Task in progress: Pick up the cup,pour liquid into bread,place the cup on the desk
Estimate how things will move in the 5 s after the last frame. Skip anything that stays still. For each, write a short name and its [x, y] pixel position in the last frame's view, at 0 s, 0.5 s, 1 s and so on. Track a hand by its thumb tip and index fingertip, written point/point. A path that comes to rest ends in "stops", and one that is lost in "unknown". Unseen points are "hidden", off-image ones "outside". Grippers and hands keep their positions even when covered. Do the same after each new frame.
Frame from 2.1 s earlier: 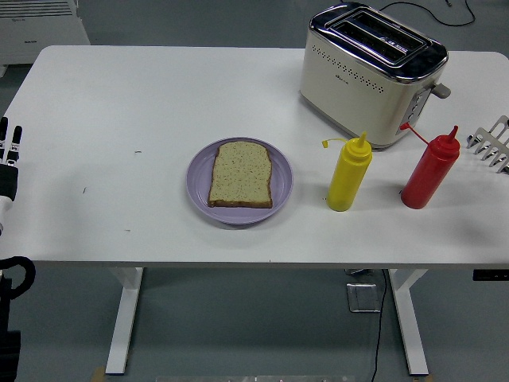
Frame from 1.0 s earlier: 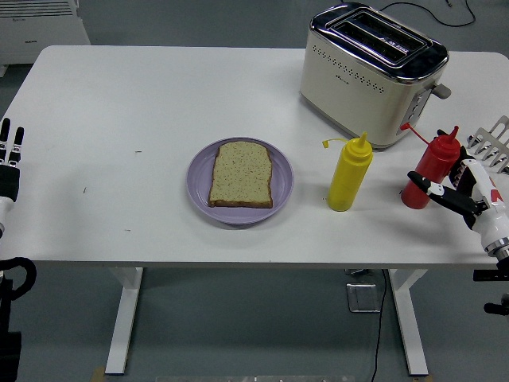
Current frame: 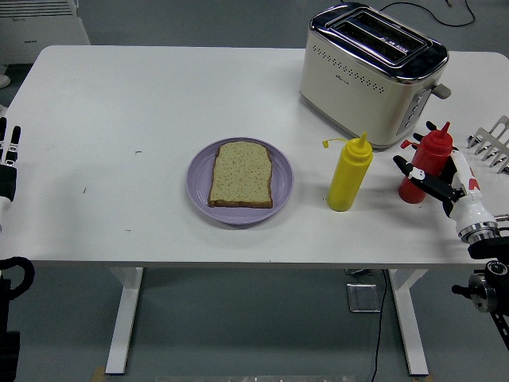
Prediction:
red squeeze bottle: [425, 166] [428, 165] [441, 167] [463, 145] [472, 94] [430, 46] [342, 29] [340, 22] [353, 12] [348, 14] [366, 10]
right robot hand: [397, 158]/[429, 124] [406, 146]/[420, 131] [411, 146]/[424, 148] [431, 121]/[446, 126] [434, 72]/[451, 77] [383, 40]/[402, 39] [296, 46]/[317, 34] [302, 49]/[313, 29] [314, 38]/[326, 20] [312, 46]/[322, 24] [326, 32]/[339, 16]

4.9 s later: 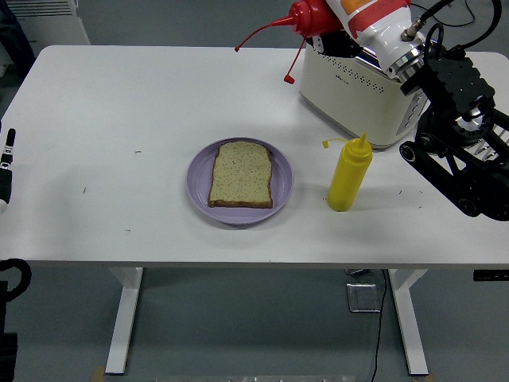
red squeeze bottle: [347, 12] [442, 5] [489, 48] [477, 112] [442, 152] [424, 163] [422, 164] [425, 168] [428, 169] stops
right robot hand: [309, 40]/[321, 20] [395, 2]/[415, 0] [463, 15]/[482, 18] [453, 78]/[467, 88] [418, 124]/[429, 132] [401, 134]/[413, 142] [400, 135]/[412, 142] [402, 140]/[414, 145] [409, 142]/[416, 138] [407, 146]/[418, 138] [409, 144]/[448, 118]

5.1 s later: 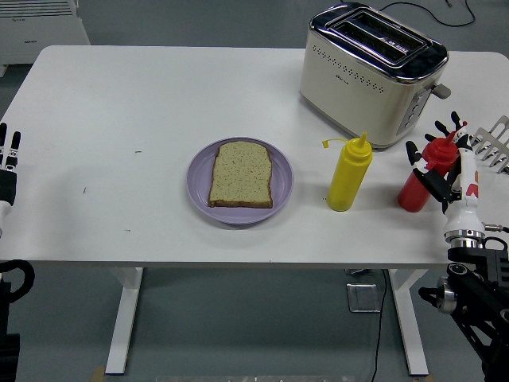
right robot hand: [410, 144]/[454, 115] [421, 131]/[472, 94] [435, 117]/[493, 74] [459, 98]/[500, 65] outside outside outside outside outside outside outside

